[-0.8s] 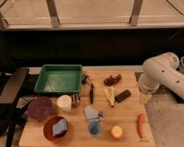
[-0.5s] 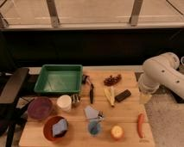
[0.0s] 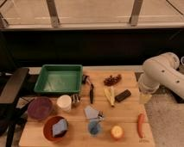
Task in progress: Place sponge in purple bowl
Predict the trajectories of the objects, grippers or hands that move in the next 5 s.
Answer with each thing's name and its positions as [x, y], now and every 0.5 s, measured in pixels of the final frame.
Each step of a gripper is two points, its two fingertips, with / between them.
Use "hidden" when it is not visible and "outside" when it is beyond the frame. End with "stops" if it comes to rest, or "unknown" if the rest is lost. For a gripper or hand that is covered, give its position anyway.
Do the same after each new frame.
robot's right gripper: [141, 104]/[137, 88] [141, 104]/[137, 88] [141, 104]/[137, 88] [141, 104]/[136, 87] [128, 103]/[122, 86] [125, 103]/[118, 86] [120, 104]/[112, 87] [101, 108]/[93, 91] [97, 111]/[88, 93] [89, 115]/[80, 98] [77, 121]/[68, 105]

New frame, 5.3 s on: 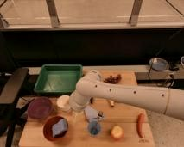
blue sponge: [60, 128] [60, 128] [60, 128] [60, 128] [60, 128] [59, 126] [59, 118] [54, 107] [47, 103] [44, 101] [42, 101]
robot's right gripper: [75, 123]/[65, 107] [73, 125]/[63, 110] [68, 132]/[58, 117] [69, 134]/[58, 120] [68, 131]/[62, 122] [65, 125]/[64, 124] [65, 117]/[65, 116] [61, 104]/[60, 103] [51, 100]/[50, 99] [51, 100]/[50, 99] [50, 100]/[46, 94]

